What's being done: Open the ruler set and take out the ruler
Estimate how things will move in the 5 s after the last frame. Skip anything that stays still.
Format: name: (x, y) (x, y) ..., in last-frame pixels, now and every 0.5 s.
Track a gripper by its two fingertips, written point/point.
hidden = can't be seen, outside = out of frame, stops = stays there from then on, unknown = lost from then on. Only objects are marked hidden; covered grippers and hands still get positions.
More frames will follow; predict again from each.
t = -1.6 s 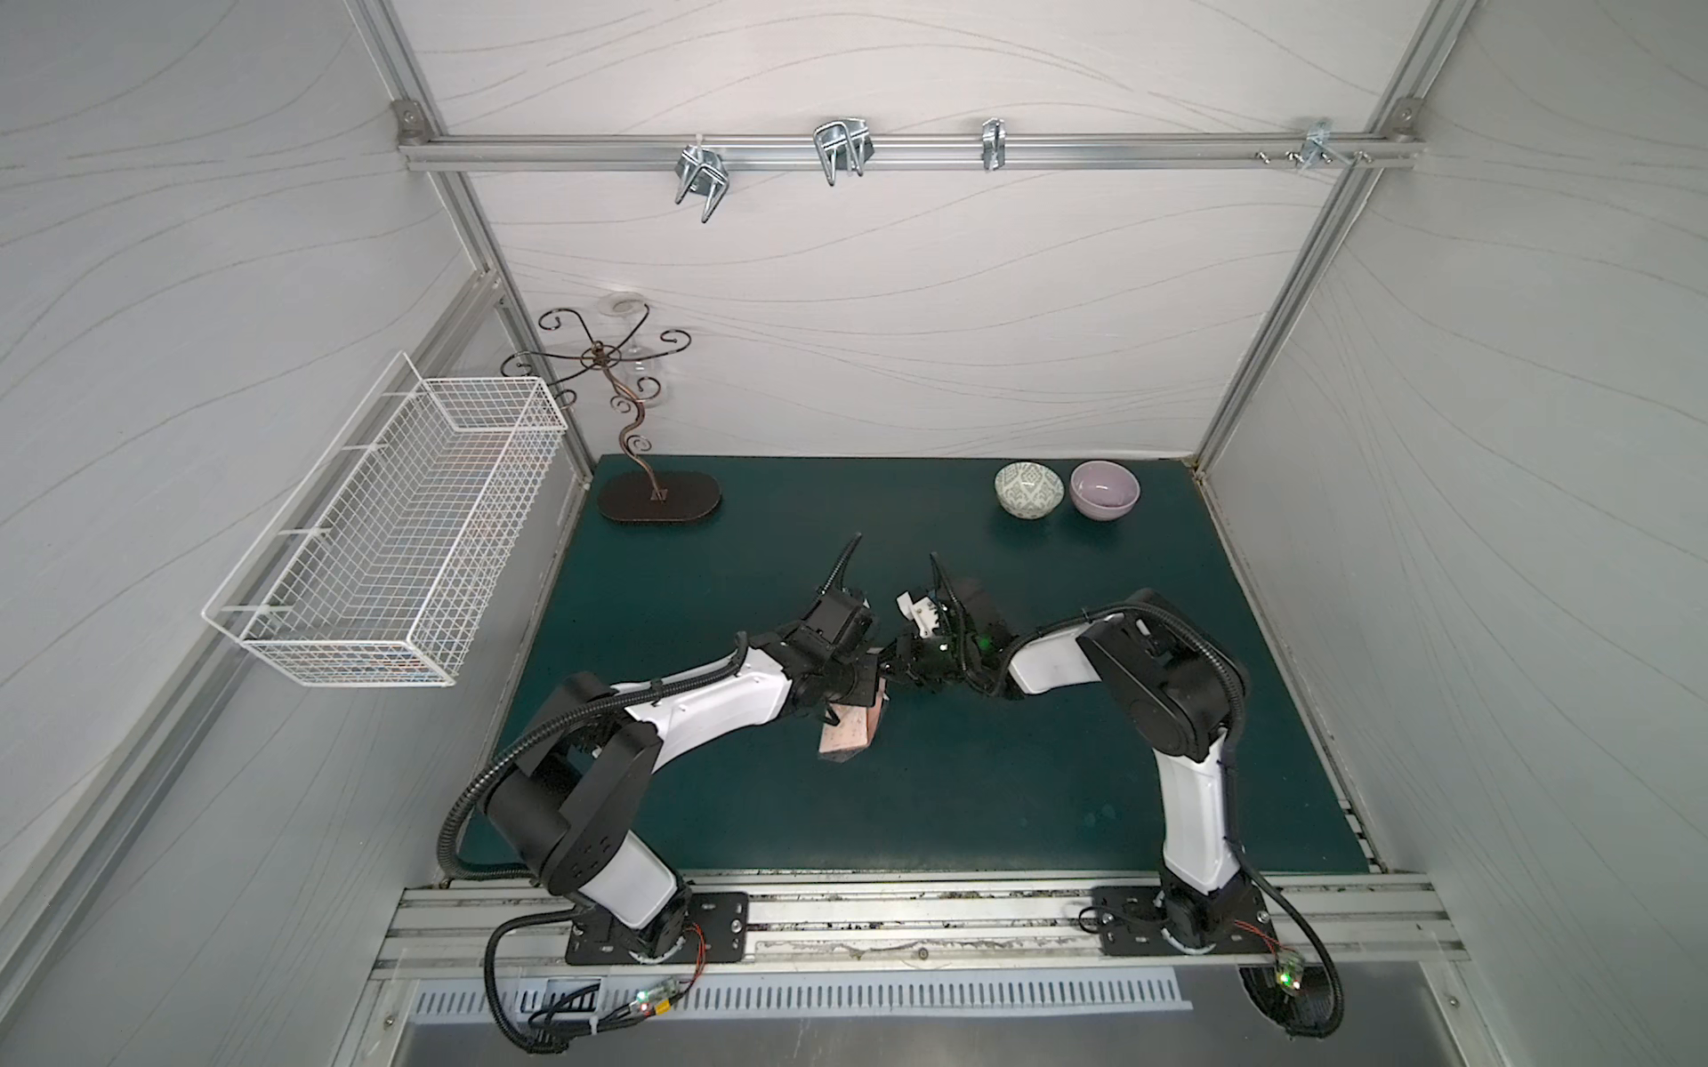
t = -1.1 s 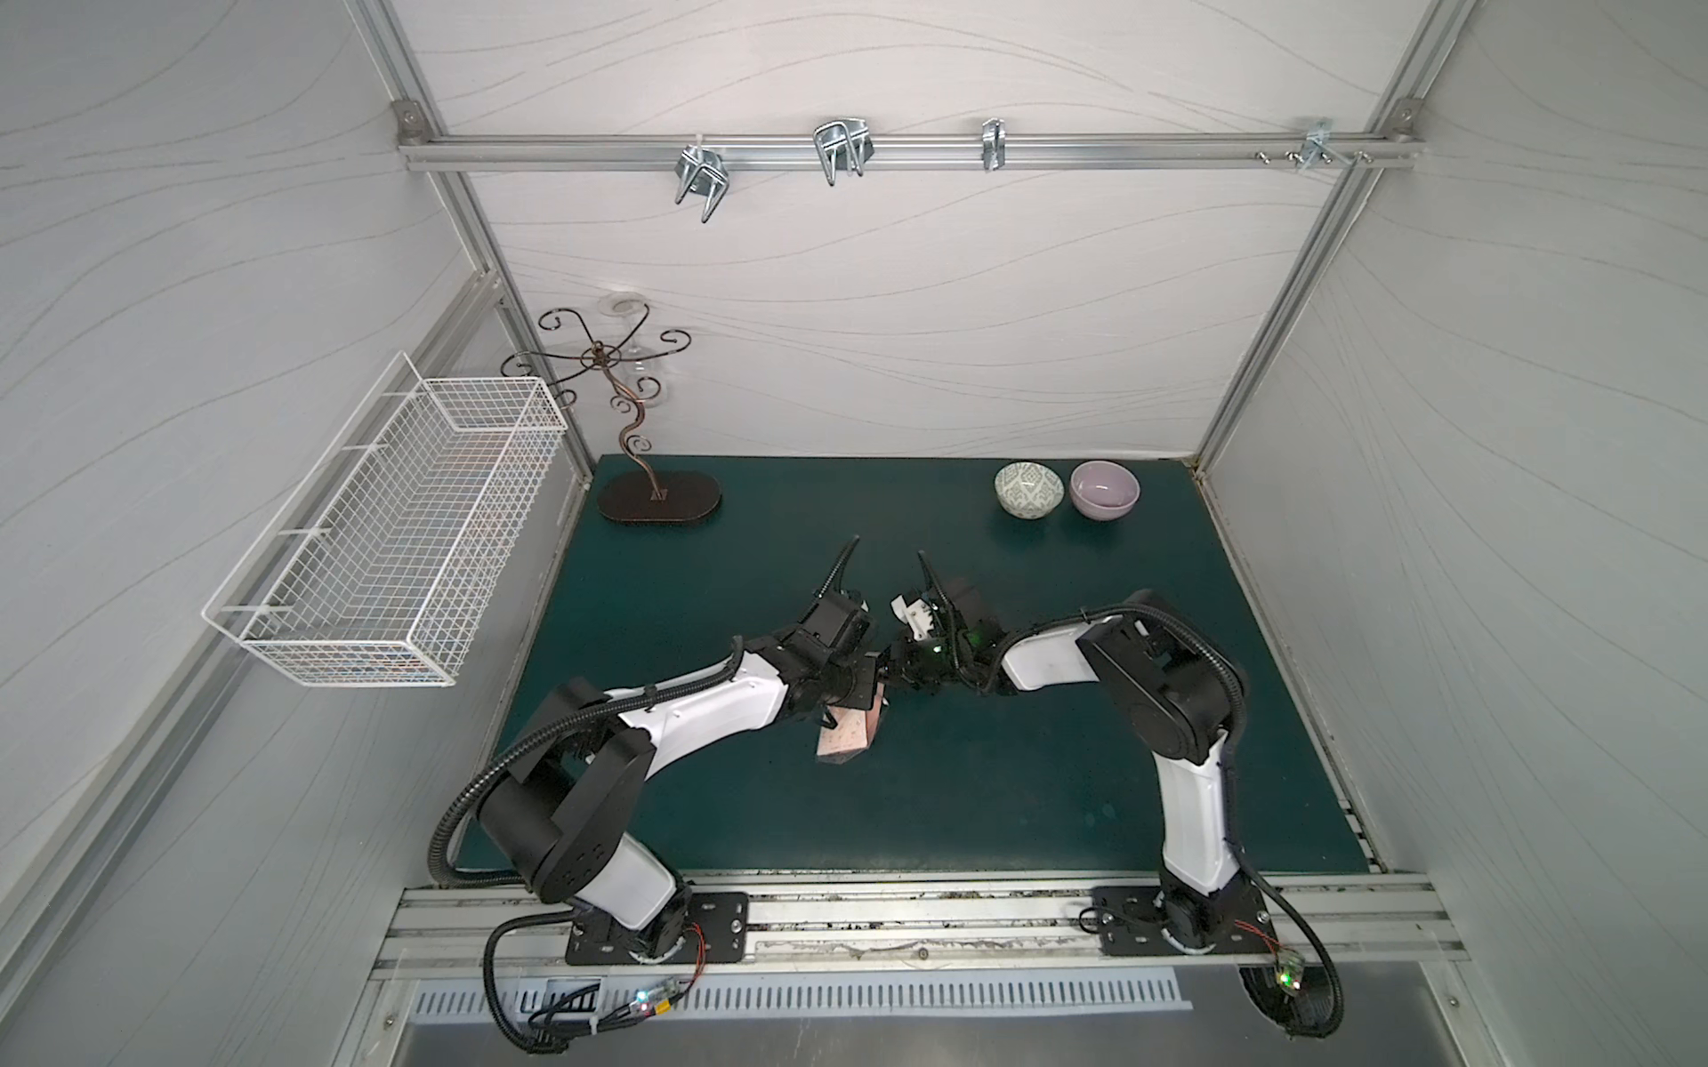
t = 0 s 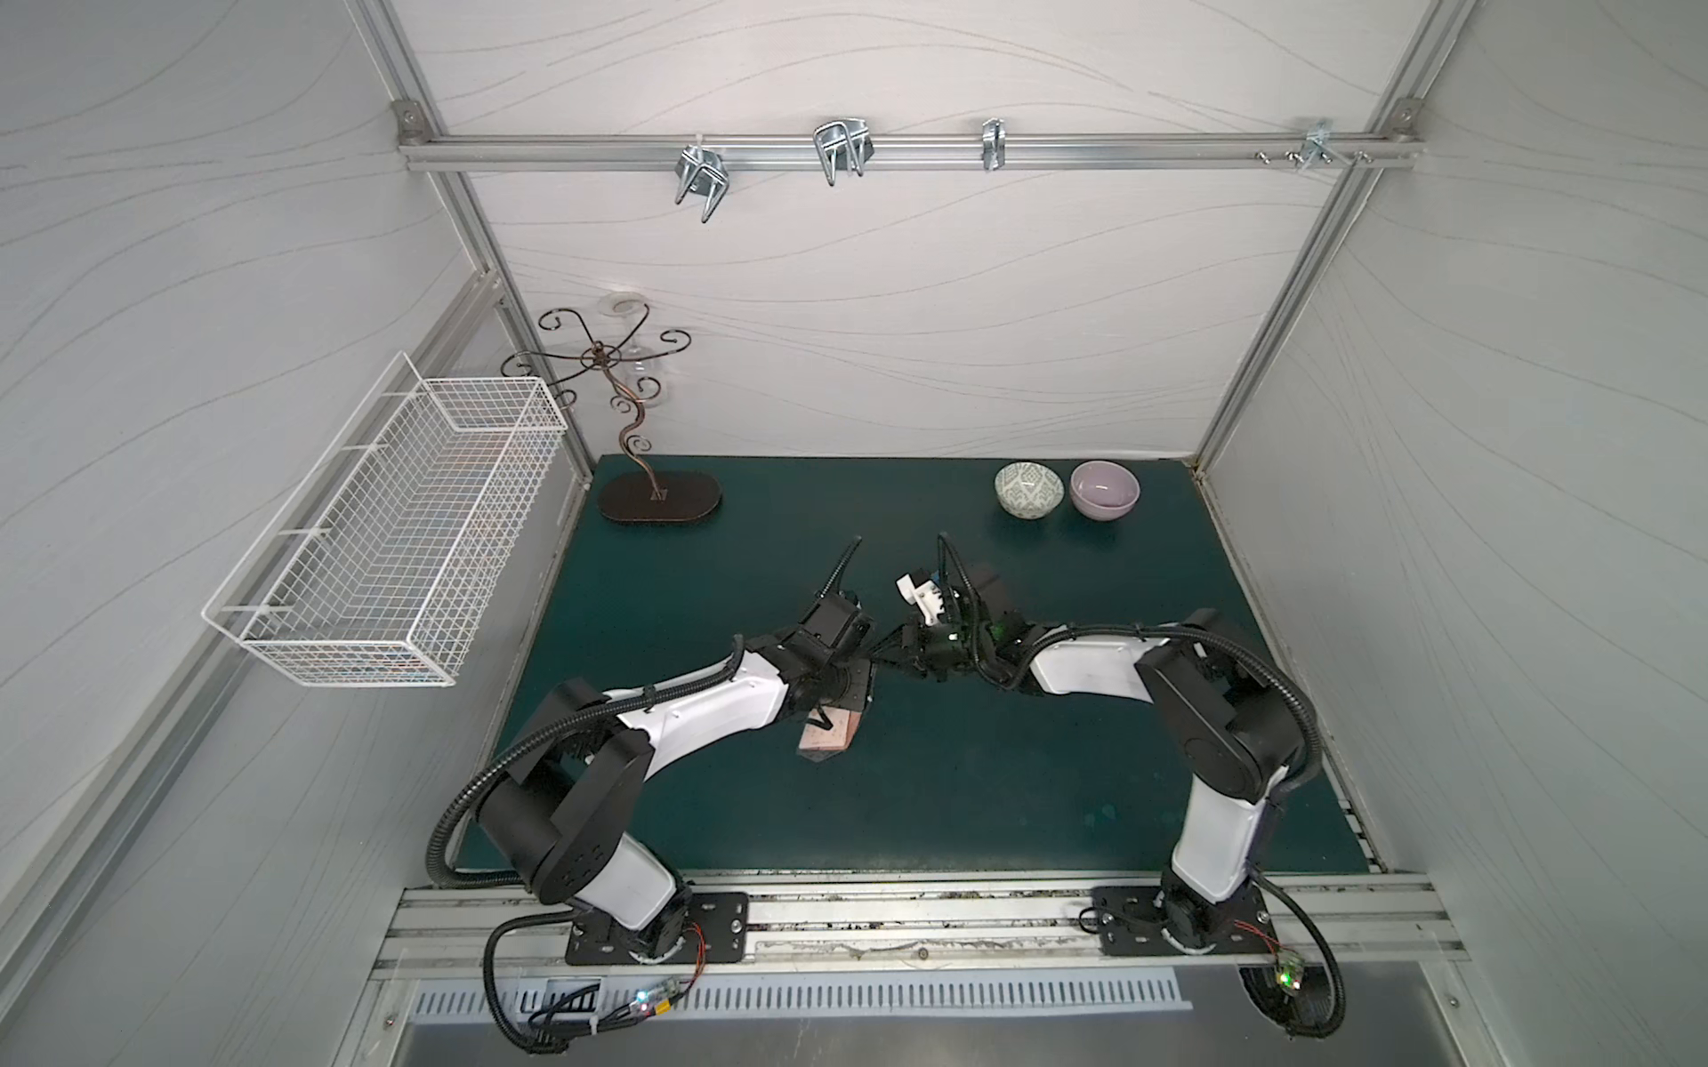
clear plastic protractor: hidden hidden hidden hidden hidden (883, 691) (885, 687) (897, 682) (927, 679) (955, 678) (953, 678)
right gripper: (865, 648)/(870, 659) (870, 659)/(873, 670) (867, 670)/(870, 680) (865, 667)/(868, 677) (867, 665)/(870, 673) (875, 662)/(877, 669) (890, 656)/(893, 662) (907, 650)/(910, 655) (938, 646)/(941, 652) (968, 636)/(970, 645) (960, 616)/(962, 627)

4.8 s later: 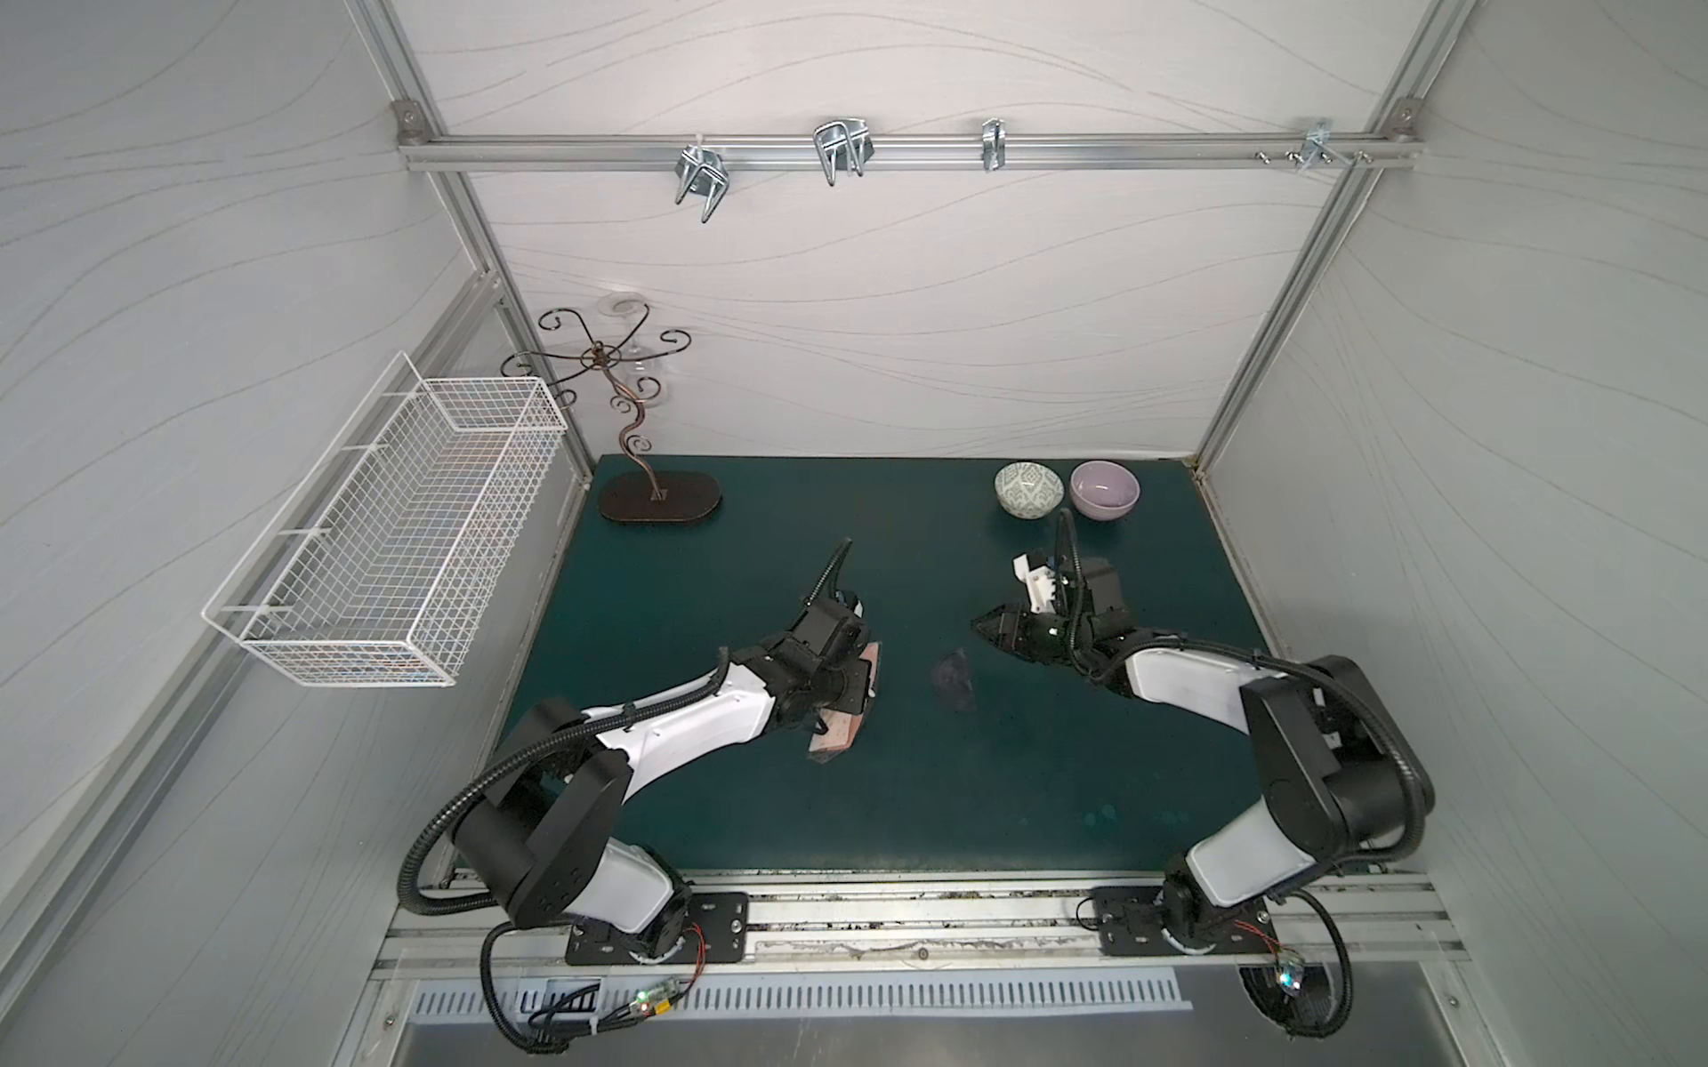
right gripper: (971, 622)/(974, 632) (939, 629)/(942, 639) (905, 649)/(907, 660) (870, 670)/(873, 680) stops

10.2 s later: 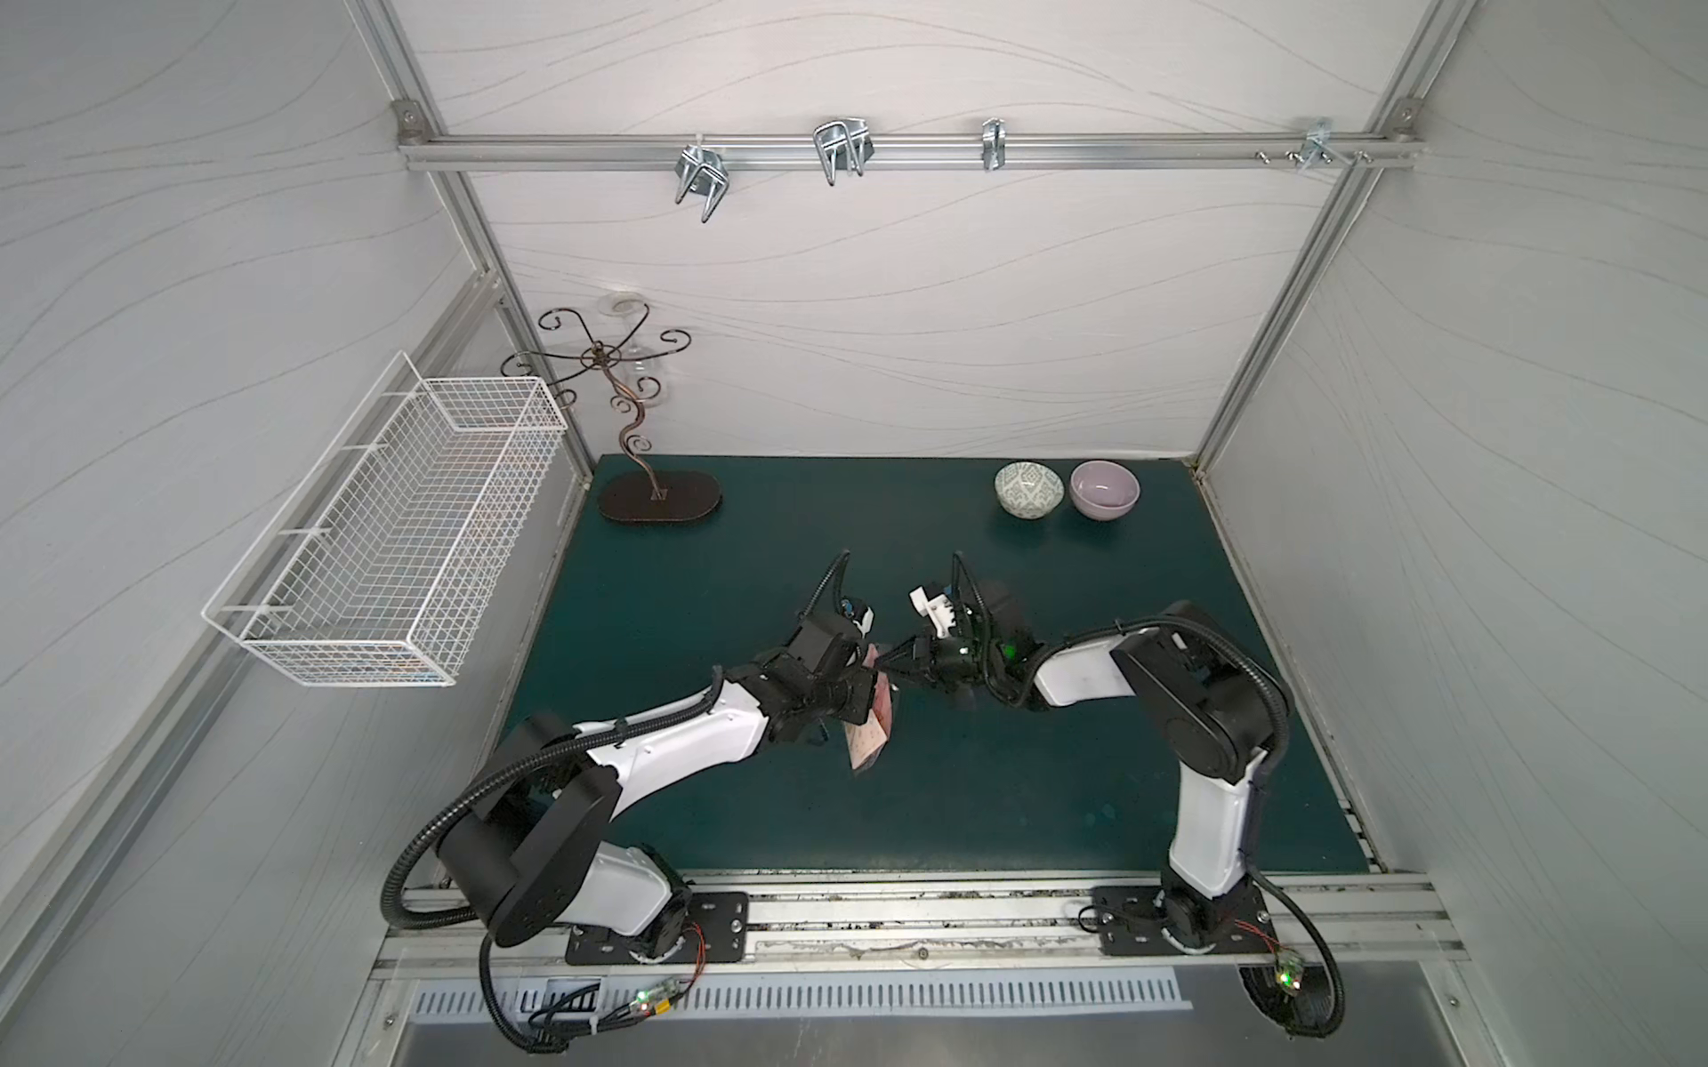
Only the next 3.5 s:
clear straight ruler: (881, 702) (891, 696) (956, 674) (1016, 655) (1006, 672) stops
right gripper: (873, 662)/(875, 667) (897, 654)/(899, 659) (956, 631)/(959, 637) (1010, 613)/(1013, 618) (998, 634)/(1000, 639) (995, 614)/(1000, 624) (945, 635)/(950, 645) (883, 668)/(886, 679)

